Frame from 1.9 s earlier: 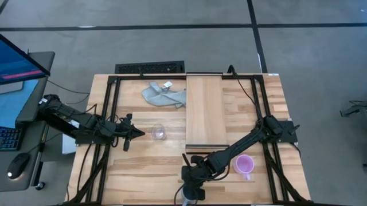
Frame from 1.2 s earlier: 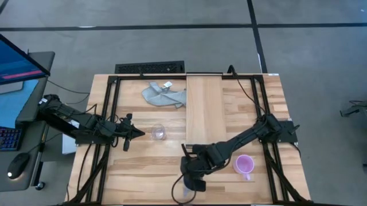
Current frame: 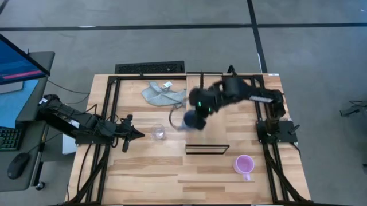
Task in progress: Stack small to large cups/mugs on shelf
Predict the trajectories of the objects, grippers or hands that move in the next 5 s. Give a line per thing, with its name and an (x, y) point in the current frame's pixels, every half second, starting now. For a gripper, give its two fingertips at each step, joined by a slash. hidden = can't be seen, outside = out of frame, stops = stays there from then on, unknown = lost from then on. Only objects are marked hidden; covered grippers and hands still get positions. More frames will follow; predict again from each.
blue-grey mug: (191, 121) (200, 106) (206, 94) (205, 88) stops
robot's right gripper: (197, 113)/(197, 112) (204, 88)/(205, 87) (214, 87)/(215, 87) (212, 81)/(213, 80) (211, 81)/(212, 81) (210, 83)/(213, 82) (207, 84)/(214, 81) (207, 77)/(214, 74) (209, 86)/(213, 81) (211, 112)/(214, 107) (220, 145)/(224, 142)

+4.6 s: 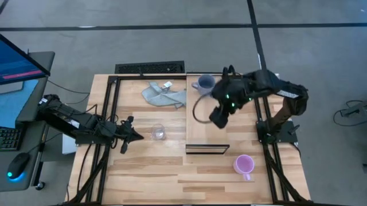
robot's right gripper: (212, 119)/(215, 115) (223, 151)/(227, 147) (231, 168)/(235, 165) (233, 168)/(239, 161) (217, 172)/(222, 164) (229, 173)/(237, 165) (243, 175)/(251, 169) (246, 165)/(254, 161) stops

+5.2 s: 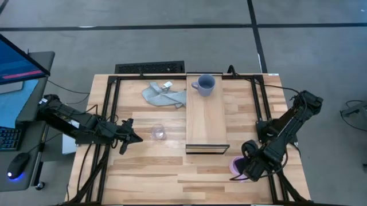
pink mug: (240, 168) (240, 168) (240, 168) (239, 169) (239, 171) (241, 167) (229, 152) (213, 126) (209, 117) (205, 108) (206, 103)
robot's left gripper: (143, 141)/(143, 141) (143, 141)/(143, 141) (143, 141)/(143, 141) (143, 141)/(143, 141) (143, 141)/(143, 141) (143, 141)/(143, 141) (143, 141)/(143, 141) (143, 142)/(143, 142) (140, 144)/(140, 144) (139, 146)/(139, 146) (139, 147)/(139, 147)
robot's right gripper: (247, 164)/(253, 161) (247, 164)/(252, 161) (245, 165)/(250, 163) (246, 164)/(246, 164) (245, 166)/(245, 166) (249, 162)/(249, 162) (241, 148)/(241, 148) (220, 120)/(220, 120) (215, 106)/(215, 106) stops

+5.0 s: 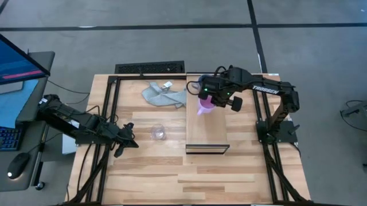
pink mug: (206, 103) (209, 110) (208, 111) (206, 111) (206, 110) (205, 110) stops
robot's right gripper: (215, 105)/(215, 105) (217, 111)/(217, 111) (218, 113)/(218, 114) (214, 112)/(215, 113) (215, 112)/(216, 112) (212, 111)/(214, 112) (210, 110)/(212, 111) (210, 111)/(212, 112) (210, 110)/(212, 111) (208, 111)/(211, 112) (206, 110)/(213, 112)

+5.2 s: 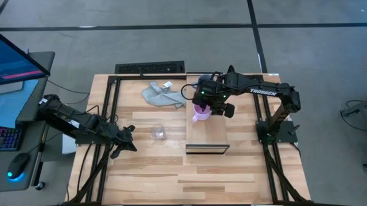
robot's left gripper: (137, 151)/(137, 151) (136, 152)/(136, 152) (137, 152)/(137, 152) (145, 139)/(145, 139) (144, 130)/(144, 130) (145, 128)/(145, 128) stops
robot's right gripper: (203, 111)/(211, 114) (204, 108)/(212, 111) (202, 103)/(210, 104) (201, 112)/(204, 105) (219, 100)/(220, 95) (238, 95)/(238, 95) (234, 108)/(234, 108) (230, 115)/(230, 115) (235, 113)/(235, 113) (239, 106)/(239, 106) (236, 109)/(236, 109)

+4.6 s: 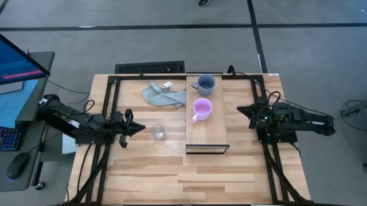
robot's left gripper: (146, 127)/(146, 127) (148, 128)/(147, 128) (152, 127)/(151, 132) (159, 130)/(160, 134) (160, 134)/(162, 138) (160, 135)/(163, 139) (160, 132)/(162, 135) (161, 134)/(162, 136) (159, 134)/(161, 136) (158, 134)/(158, 134) (167, 134)/(167, 134)

